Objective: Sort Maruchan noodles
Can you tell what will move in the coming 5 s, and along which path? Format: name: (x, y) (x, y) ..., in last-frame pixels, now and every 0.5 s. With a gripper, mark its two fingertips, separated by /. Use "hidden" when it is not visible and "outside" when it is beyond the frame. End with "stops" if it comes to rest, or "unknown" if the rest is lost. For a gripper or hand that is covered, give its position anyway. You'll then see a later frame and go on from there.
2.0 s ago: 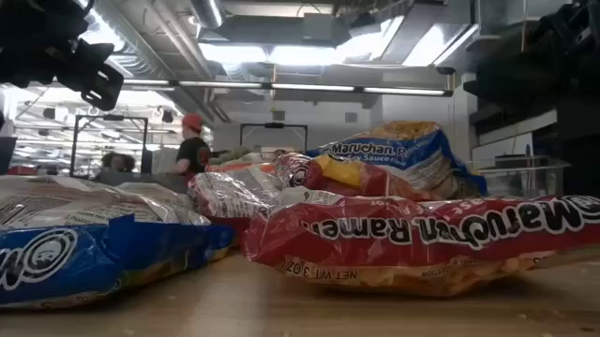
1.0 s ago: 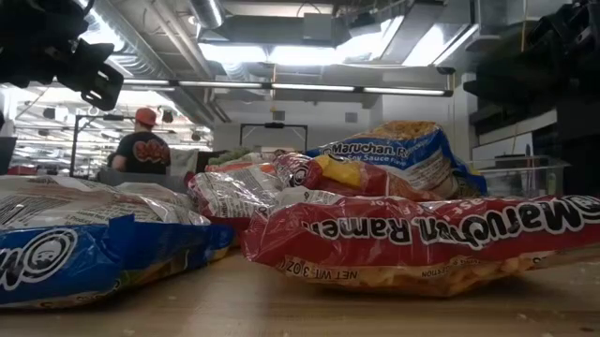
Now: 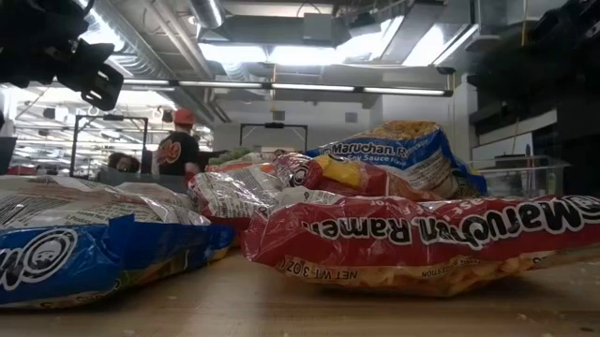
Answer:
blue soy sauce ramen packet: (398, 164) (398, 164) (398, 164) (398, 164) (398, 164) (400, 166) (402, 168) (412, 171) (407, 153) (359, 98) (306, 71)
red Maruchan ramen packet: (431, 243) (431, 243) (431, 243) (431, 243) (431, 243) (431, 243) (431, 243) (428, 245) (420, 248) stops
robot's left gripper: (107, 46)/(83, 28) (154, 78)/(148, 67) (155, 42)/(150, 26) outside outside outside outside outside outside outside outside
robot's right gripper: (484, 58)/(469, 76) (488, 4)/(473, 29) outside outside (414, 3)/(410, 34) (411, 95)/(407, 131) (408, 140)/(409, 173) (413, 171)/(415, 188) (421, 173)/(421, 173) (358, 76)/(358, 76) (312, 50)/(312, 50)

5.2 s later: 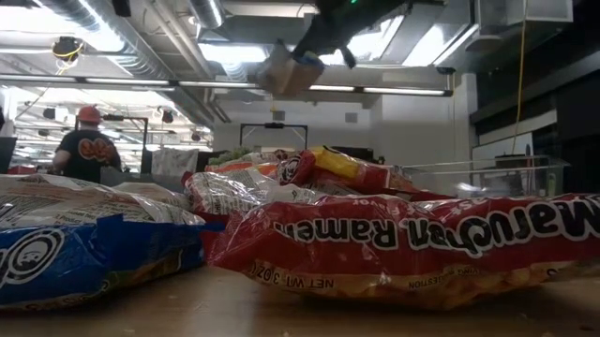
blue soy sauce ramen packet: (289, 72) hidden hidden hidden hidden hidden (223, 149) (190, 129) (168, 127) (167, 144) (164, 170)
robot's right gripper: (289, 58)/(289, 58) (252, 86)/(252, 86) (259, 118)/(271, 125) (252, 159)/(265, 156) (264, 191)/(276, 180) (266, 189)/(268, 188) (254, 157)/(254, 157) (206, 82)/(206, 82) (181, 103)/(181, 103) (183, 119)/(184, 119) (184, 114)/(198, 120)

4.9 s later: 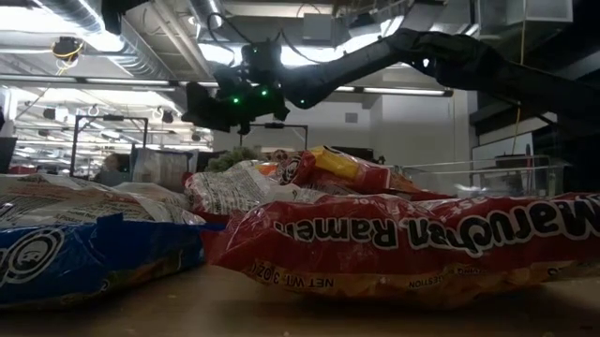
blue soy sauce ramen packet: (164, 170) (164, 170) (164, 170) (164, 170) (162, 176) (159, 183) (159, 183) (159, 183) (159, 183) hidden hidden
robot's left gripper: outside (158, 66)/(168, 55) (160, 115)/(171, 116) (171, 146)/(180, 146) (159, 157)/(172, 161) (157, 163)/(170, 166) (145, 170)/(161, 170) (144, 175)/(164, 174) (135, 187)/(162, 187) (149, 191)/(170, 189) (178, 183)/(178, 183)
robot's right gripper: (183, 117)/(194, 122) (244, 24)/(257, 28) outside/(298, 4) (300, 9)/(308, 16) (303, 14)/(311, 21) (303, 13)/(311, 21) (268, 44)/(277, 54) (266, 55)/(274, 66) (265, 50)/(273, 64) stops

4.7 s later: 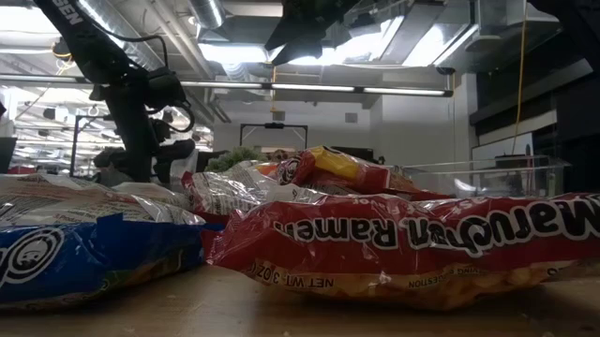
robot's left gripper: (158, 191)/(169, 190) (181, 170)/(181, 170) (174, 162)/(178, 161) (167, 196)/(171, 195) (192, 154)/(196, 151) (197, 79)/(200, 74) (194, 70)/(197, 64) (193, 75)/(195, 69) stops
robot's right gripper: (265, 49)/(272, 63) (265, 50)/(272, 63) (266, 50)/(273, 64) (266, 51)/(273, 64) (270, 51)/(275, 65) (382, 112)/(385, 125) (396, 193)/(409, 202) (412, 156)/(421, 162) (401, 203)/(421, 205) (407, 226)/(437, 226) (399, 225)/(413, 229)

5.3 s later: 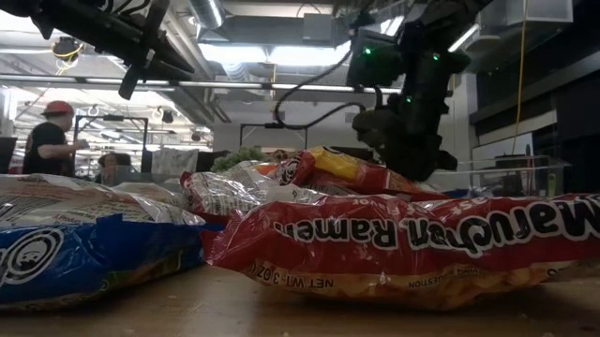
blue soy sauce ramen packet: (433, 200) (354, 171) (276, 141) (197, 111) (172, 131) (158, 149) (168, 151) (166, 158) (151, 177) stops
robot's left gripper: (192, 76)/(194, 71) (192, 76)/(194, 70) (192, 75)/(194, 70) (183, 54)/(185, 47) (171, 32)/(172, 25) (170, 31)/(171, 24) (167, 52)/(169, 46) (166, 56)/(168, 50) (161, 80)/(164, 75) (168, 148)/(170, 147) (148, 174)/(148, 174)
robot's right gripper: (393, 211)/(394, 211) (355, 146)/(356, 146) (270, 92)/(270, 92) (199, 105)/(199, 105) (172, 121)/(172, 121) (159, 129)/(164, 132) (152, 118)/(167, 130) (166, 89)/(180, 99) (185, 105)/(198, 114) (242, 65)/(253, 73) (253, 67)/(263, 74)

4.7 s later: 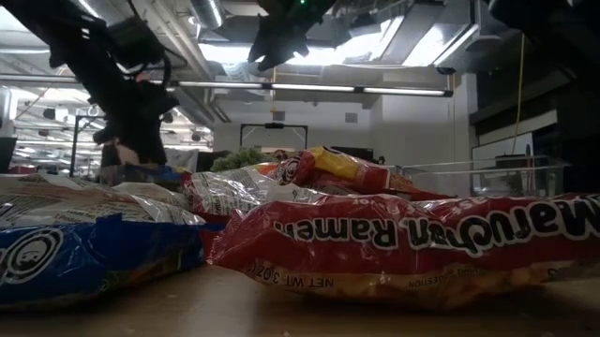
red Maruchan ramen packet: (416, 249) (416, 249) (416, 249) (416, 249) (416, 249) (416, 249) (416, 249) (416, 249) (423, 251) (438, 256) (438, 256)
blue and white ramen packet: (83, 242) (83, 242) (83, 242) (83, 242) (83, 242) (83, 242) (83, 242) (83, 242) (79, 242) (66, 242) (64, 242)
red and white ramen packet: (241, 198) (241, 198) (241, 198) (241, 198) (241, 198) (241, 198) (241, 198) (241, 198) (237, 198) (227, 198) (223, 198)
robot's left gripper: (164, 165)/(164, 165) (145, 173)/(145, 173) (180, 148)/(180, 148) (155, 183)/(155, 183) (159, 193)/(159, 193) (181, 150)/(181, 150) (196, 83)/(196, 83) (193, 77)/(194, 76) stops
robot's right gripper: (248, 62)/(258, 70) (255, 68)/(264, 76) (255, 68)/(264, 76) (255, 69)/(264, 77) (261, 74)/(269, 82) (273, 68)/(280, 82) (320, 127)/(320, 146) (340, 147)/(349, 163) (309, 156)/(320, 178) (310, 173)/(317, 193) (312, 176)/(312, 176)

